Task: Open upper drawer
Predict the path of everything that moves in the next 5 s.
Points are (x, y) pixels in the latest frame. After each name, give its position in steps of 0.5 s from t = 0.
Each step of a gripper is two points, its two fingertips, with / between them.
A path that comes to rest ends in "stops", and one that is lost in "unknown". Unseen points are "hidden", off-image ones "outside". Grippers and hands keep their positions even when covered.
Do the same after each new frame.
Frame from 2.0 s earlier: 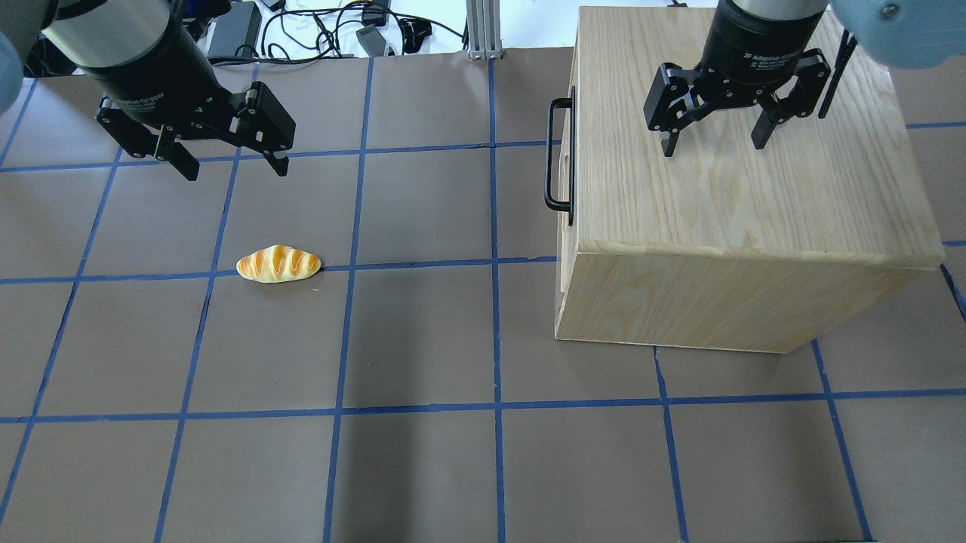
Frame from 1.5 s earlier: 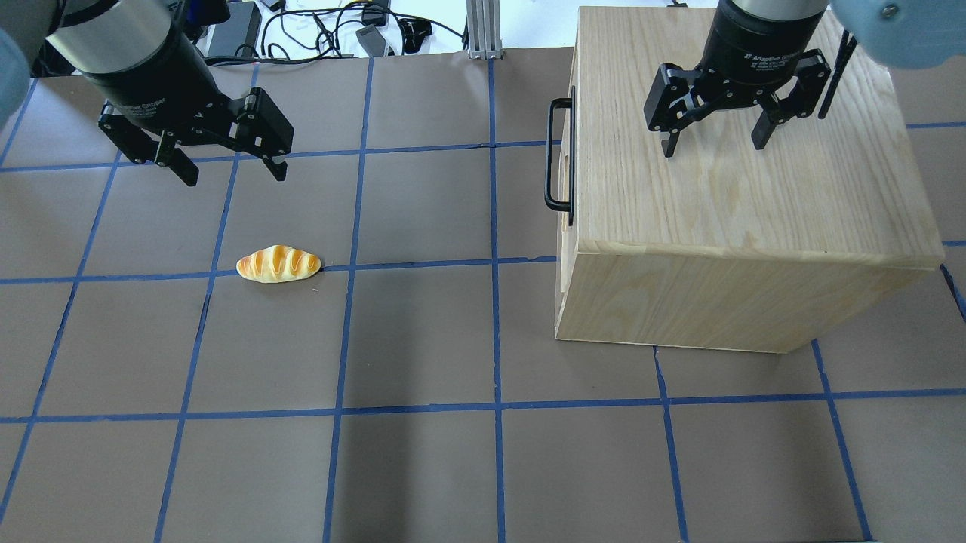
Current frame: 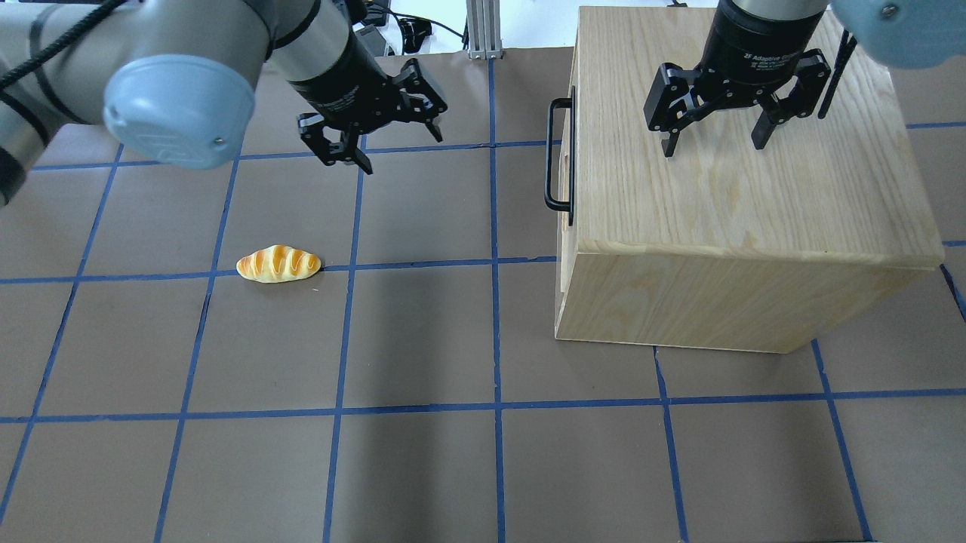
wooden upper drawer with black handle: (696, 157) (696, 157) (696, 157) (696, 157) (696, 157) (696, 157) (696, 157) (694, 157) (686, 157) (664, 157) (637, 157)
robot's left gripper: (379, 168)/(442, 138) (467, 173)/(525, 135) (493, 181)/(552, 146) (500, 188)/(557, 155) (507, 196)/(565, 164) (510, 193)/(568, 165) (505, 191)/(563, 166) (502, 192)/(560, 169) (487, 185)/(545, 165) (467, 183)/(525, 168) (440, 178)/(497, 165)

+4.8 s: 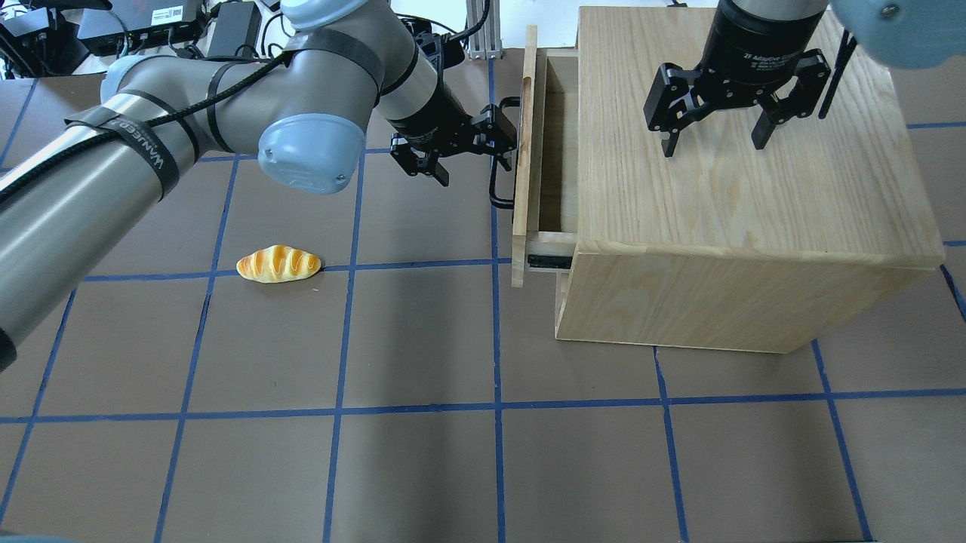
wooden upper drawer with black handle: (648, 157) (625, 157) (598, 157) (576, 157) (553, 157) (529, 157) stops
robot's left gripper: (450, 180)/(507, 167) (427, 176)/(484, 163) (398, 173)/(453, 160) (373, 176)/(428, 163) (349, 178)/(405, 166) (329, 177)/(385, 165) (304, 175)/(366, 162) (203, 155)/(279, 149) (175, 163)/(255, 158) (174, 164)/(254, 161) (194, 165)/(275, 162)

